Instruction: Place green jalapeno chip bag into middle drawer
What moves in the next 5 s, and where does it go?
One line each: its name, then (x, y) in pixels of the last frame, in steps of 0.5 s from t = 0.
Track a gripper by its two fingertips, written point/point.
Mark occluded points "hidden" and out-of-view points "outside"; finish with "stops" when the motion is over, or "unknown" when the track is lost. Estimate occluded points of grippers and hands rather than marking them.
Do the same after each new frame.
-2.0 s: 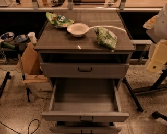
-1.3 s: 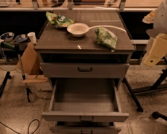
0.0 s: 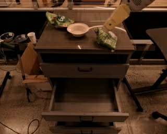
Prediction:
green jalapeno chip bag: (106, 38) (106, 38) (106, 38) (106, 38) (106, 38) (105, 38) (103, 38) (105, 39) (109, 41) (101, 49) (89, 54)
robot gripper: (105, 31)/(103, 28) (92, 30)/(90, 27) (85, 30)/(83, 26) (87, 34)/(87, 30) (88, 38)/(92, 31) (92, 36)/(94, 31) (96, 34)/(96, 31) (101, 34)/(101, 31) (105, 35)/(105, 32) (97, 43)/(98, 40) (85, 49)/(85, 46)

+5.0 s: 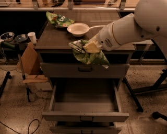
green jalapeno chip bag: (89, 54) (86, 55) (82, 56) (79, 69) (75, 85) (68, 96) (60, 102) (58, 100) (62, 98) (66, 97) (66, 97)
robot gripper: (85, 49)/(85, 46) (81, 50)/(82, 47) (78, 52)/(78, 48) (75, 65)/(75, 62) (71, 82)/(72, 79) (65, 92)/(65, 89) (57, 97)/(58, 94) (56, 96)/(57, 93) (60, 94)/(61, 91) (64, 93)/(65, 91) (65, 93)/(65, 91)

